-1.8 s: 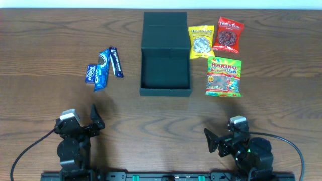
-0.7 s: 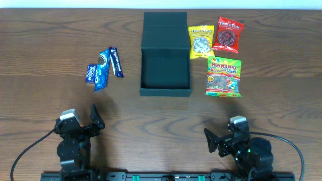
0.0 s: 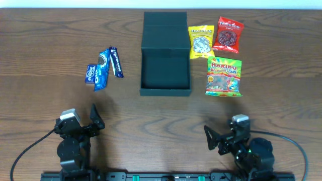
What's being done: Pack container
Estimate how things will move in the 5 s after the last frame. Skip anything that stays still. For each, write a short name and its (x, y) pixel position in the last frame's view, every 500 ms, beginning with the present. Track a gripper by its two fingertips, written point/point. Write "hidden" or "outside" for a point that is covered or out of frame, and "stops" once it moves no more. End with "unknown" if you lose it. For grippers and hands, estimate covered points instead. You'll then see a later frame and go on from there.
green Haribo bag: (224, 76) (224, 76) (224, 76) (224, 76) (224, 76) (224, 75) (221, 78) (221, 53) (182, 60) (171, 70) (170, 72)
right gripper: (205, 126)/(230, 121) (208, 115)/(219, 114) (216, 84)/(231, 88) (213, 66)/(224, 61) (210, 77)/(219, 66) (211, 79)/(218, 71) (212, 80)/(216, 73) (212, 66)/(216, 58) (175, 71)/(179, 63) (162, 67)/(169, 55) (165, 59)/(168, 43)

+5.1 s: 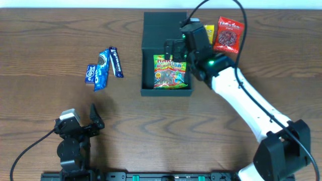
blue Oreo pack: (102, 70) (102, 70) (102, 70) (102, 70) (102, 70) (102, 70) (102, 70) (102, 70) (101, 70) (102, 61) (141, 64)
left gripper: (93, 104)/(70, 112) (93, 104)/(70, 112) (95, 99)/(70, 107) (99, 88)/(73, 95) (104, 72)/(80, 76) (110, 56)/(86, 57) (112, 60)/(92, 59) (108, 63)/(94, 62) (107, 63)/(96, 62) (108, 55)/(96, 54) (148, 59)/(135, 57)
right gripper: (167, 57)/(168, 41) (198, 43)/(200, 27) (210, 36)/(213, 20) (208, 38)/(211, 21) (207, 44)/(209, 27) (205, 51)/(207, 33) (205, 53)/(206, 35) (205, 54)/(206, 36) stops

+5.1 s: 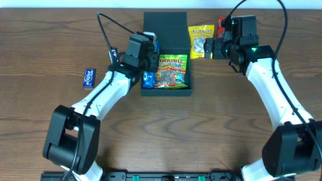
blue Oreo pack: (151, 65) (151, 69) stops
red Hacks bag: (228, 35) (228, 35) (228, 35) (228, 35) (228, 35) (228, 35) (231, 34) (227, 33) (196, 35) (174, 44) (167, 60)
left gripper: (157, 61)/(145, 58) (162, 60)/(142, 57) (156, 57)/(134, 53) (146, 50)/(119, 47) (135, 42)/(105, 41) (124, 35)/(91, 35) (123, 34)/(90, 34) (120, 31)/(87, 32) (106, 24)/(72, 29) (101, 21)/(66, 27) (101, 22)/(66, 28)
right gripper: (205, 57)/(206, 39) (205, 57)/(206, 39) (205, 54)/(206, 36) (210, 51)/(213, 35) (216, 49)/(220, 34) (222, 47)/(227, 33) (225, 45)/(229, 33) (223, 43)/(226, 34) (201, 40)/(201, 35) (182, 46)/(182, 43) (175, 51)/(181, 34)

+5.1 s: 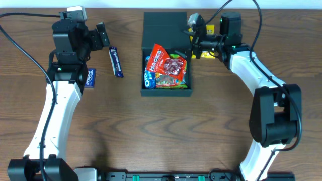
right gripper: (175, 51)/(182, 31) (168, 48)/(168, 30) (168, 44)/(166, 31) (169, 43)/(167, 33) (163, 52)/(160, 45) (167, 64)/(163, 58) (167, 68)/(163, 62) (168, 69)/(164, 63) (169, 68)/(165, 62) (169, 65)/(165, 60) (168, 65)/(165, 59)

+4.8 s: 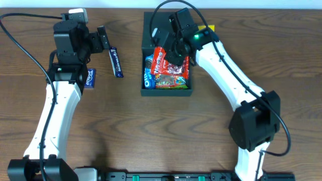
yellow Hacks bag: (202, 42) (202, 42) (202, 42) (202, 42) (202, 42) (202, 42) (202, 40) (200, 21) (173, 45) (166, 70) (166, 74)
right gripper: (169, 62)/(166, 57) (168, 69)/(164, 63) (180, 58)/(176, 48) (192, 46)/(189, 32) (197, 44)/(195, 28) (194, 51)/(193, 37) (196, 49)/(196, 39) (200, 35)/(199, 25) (179, 52)/(178, 47) (170, 62)/(170, 49) (168, 71)/(166, 61)

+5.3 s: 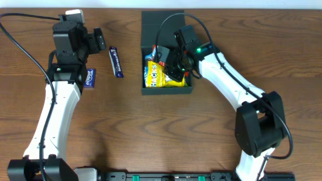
green Haribo bag: hidden hidden hidden hidden hidden hidden (174, 71) (171, 71) (167, 71) stops
yellow Hacks bag: (166, 74) (166, 74) (167, 74) (170, 74) (174, 76) (173, 76) (173, 76) (170, 76) (165, 76) stops
left gripper: (98, 28)/(66, 32) (98, 28)/(66, 32) (98, 28)/(66, 32) (98, 28)/(66, 32) (98, 28)/(66, 32) (99, 30)/(67, 33) (99, 33)/(67, 36) (99, 33)/(67, 36) (101, 35)/(70, 37) (110, 44)/(83, 45) (119, 54)/(97, 53)
right gripper: (168, 76)/(164, 70) (169, 81)/(166, 76) (169, 81)/(166, 76) (171, 81)/(168, 76) (174, 82)/(171, 77) (183, 73)/(180, 66) (200, 69)/(197, 58) (197, 74)/(196, 61) (190, 73)/(189, 61) (193, 63)/(192, 54) (196, 53)/(195, 47)

